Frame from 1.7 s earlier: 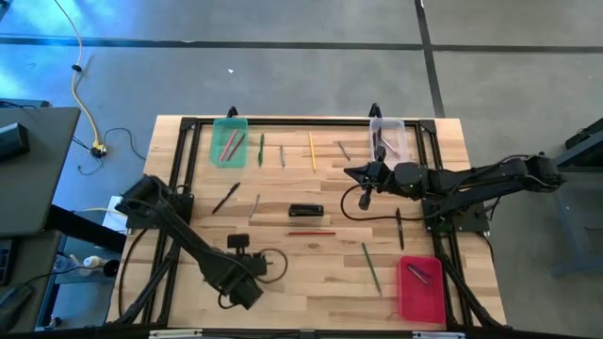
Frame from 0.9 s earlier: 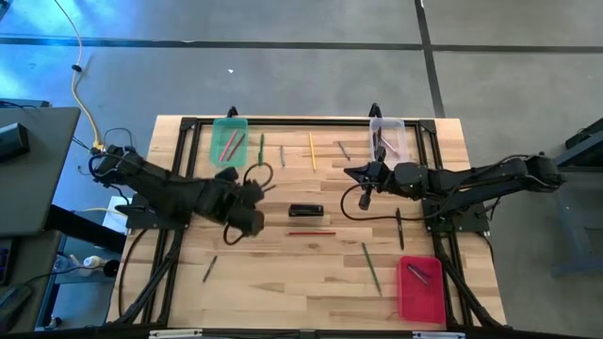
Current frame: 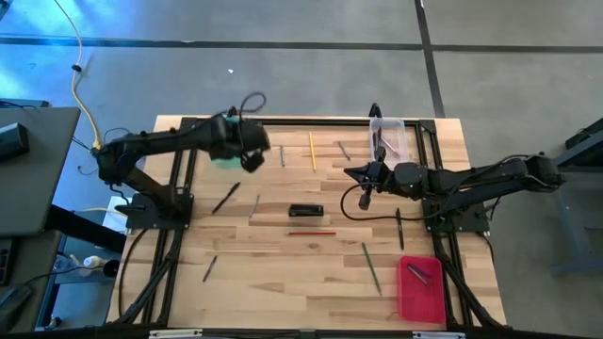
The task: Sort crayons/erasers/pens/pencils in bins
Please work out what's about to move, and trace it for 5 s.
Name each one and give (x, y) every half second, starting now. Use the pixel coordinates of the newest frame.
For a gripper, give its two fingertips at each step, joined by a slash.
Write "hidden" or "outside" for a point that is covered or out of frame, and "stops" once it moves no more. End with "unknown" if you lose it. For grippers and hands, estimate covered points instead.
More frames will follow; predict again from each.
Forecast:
robot's left gripper: (240, 142)/(240, 142) (235, 130)/(235, 130) (230, 133)/(230, 133) (232, 137)/(232, 137) (231, 142)/(231, 142) (229, 136)/(231, 137) (230, 124)/(231, 125) (255, 150)/(255, 150) (259, 179)/(259, 179) (256, 185)/(256, 186) (256, 186)/(256, 186)
robot's right gripper: (344, 171)/(344, 171) (344, 171)/(344, 171) (343, 168)/(343, 168) (343, 168)/(343, 168) (343, 168)/(343, 168) (343, 168)/(343, 168) (343, 168)/(343, 168) (343, 168)/(343, 168) (343, 168)/(343, 168) (343, 163)/(343, 163) (346, 151)/(346, 151)

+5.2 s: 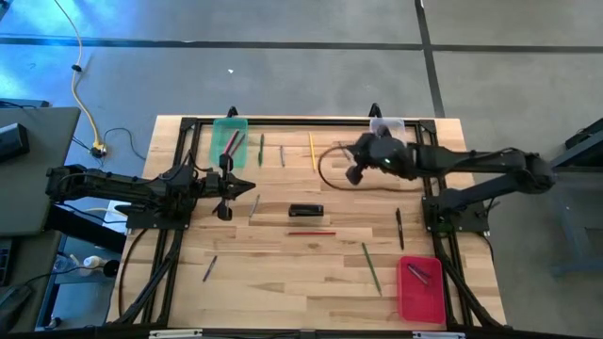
robot's right gripper: (347, 147)/(347, 147) (340, 140)/(341, 139) (343, 143)/(346, 140) (343, 149)/(348, 146) (341, 153)/(345, 150) (342, 153)/(346, 150) (342, 152)/(345, 151) (343, 152)/(344, 151) (343, 152)/(344, 152) (345, 150)/(346, 149) (356, 161)/(356, 161)

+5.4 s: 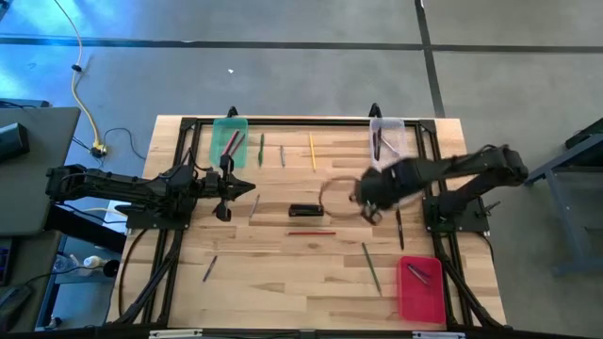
robot's right gripper: (378, 199)/(379, 198) (408, 248)/(408, 247) (418, 278)/(419, 277) (414, 288)/(415, 288) (414, 285)/(415, 284) (421, 298)/(424, 293) (385, 258)/(385, 257) (351, 244)/(351, 244) (347, 243)/(348, 235) (363, 244)/(369, 238) (367, 246)/(371, 242)

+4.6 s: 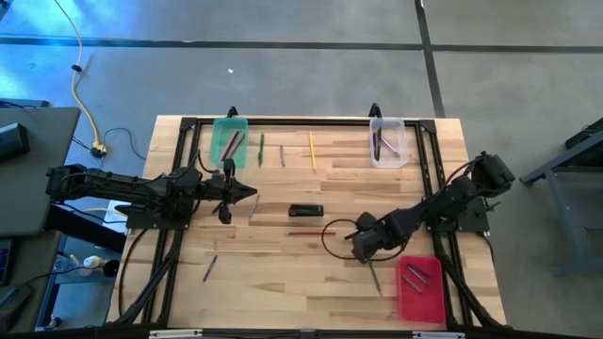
green pencil: (371, 269) (373, 271) (373, 270) (373, 265) (373, 259) (354, 245) (331, 222) (322, 219) (316, 224) stops
robot's left gripper: (257, 192)/(257, 192) (257, 192)/(257, 192) (257, 192)/(257, 192) (257, 192)/(257, 192) (257, 192)/(257, 192) (256, 201)/(256, 201) (257, 200)/(257, 202) (270, 208)/(268, 217) (292, 216)/(290, 227) (314, 228)/(312, 240) (318, 229)/(316, 236)
robot's right gripper: (366, 245)/(371, 239) (365, 248)/(369, 243) (359, 252)/(364, 247) (364, 248)/(365, 247) (358, 245)/(359, 245) (327, 241)/(327, 241) (309, 221)/(309, 220) (308, 216)/(308, 216) (311, 223)/(311, 223) stops

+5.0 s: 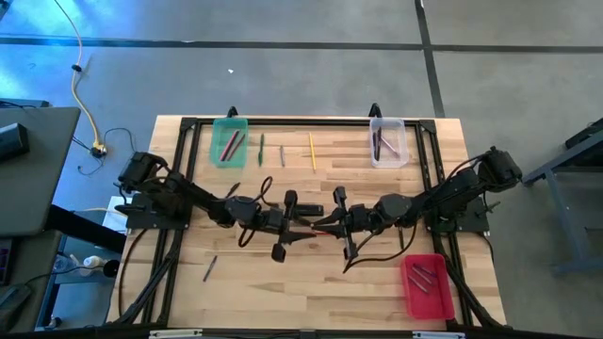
green pencil: (314, 225) (311, 226) (283, 204) (239, 148) (233, 143) (232, 144) (230, 144) (229, 144) hidden (229, 144) (229, 144)
robot's left gripper: (318, 229)/(316, 236) (317, 228)/(317, 229) (290, 204)/(290, 205) (252, 143)/(252, 143) (236, 128)/(236, 128) (235, 132)/(236, 133) (233, 127)/(236, 129) (257, 142)/(257, 142) (265, 159)/(267, 161) (264, 150)/(269, 155) (259, 144)/(265, 148)
robot's right gripper: (313, 227)/(313, 227) (312, 227)/(311, 222) (312, 215)/(314, 203) (316, 200)/(316, 199) stops

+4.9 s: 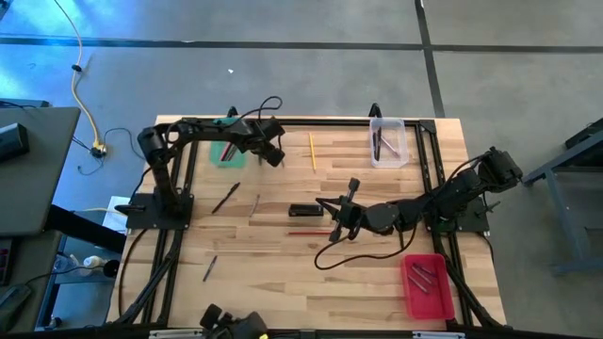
blue-gray crayon: (282, 156) (282, 156) (282, 156) (282, 156) (282, 156) (293, 147) (299, 140) stops
robot's left gripper: (260, 145)/(266, 149) (261, 145)/(267, 149) (265, 148)/(270, 152) (261, 154)/(264, 158) (262, 149)/(268, 154) (266, 149)/(271, 155) (278, 156)/(277, 164) (278, 152)/(277, 158) (277, 150)/(276, 156) (276, 157)/(275, 163) (274, 168)/(273, 169)

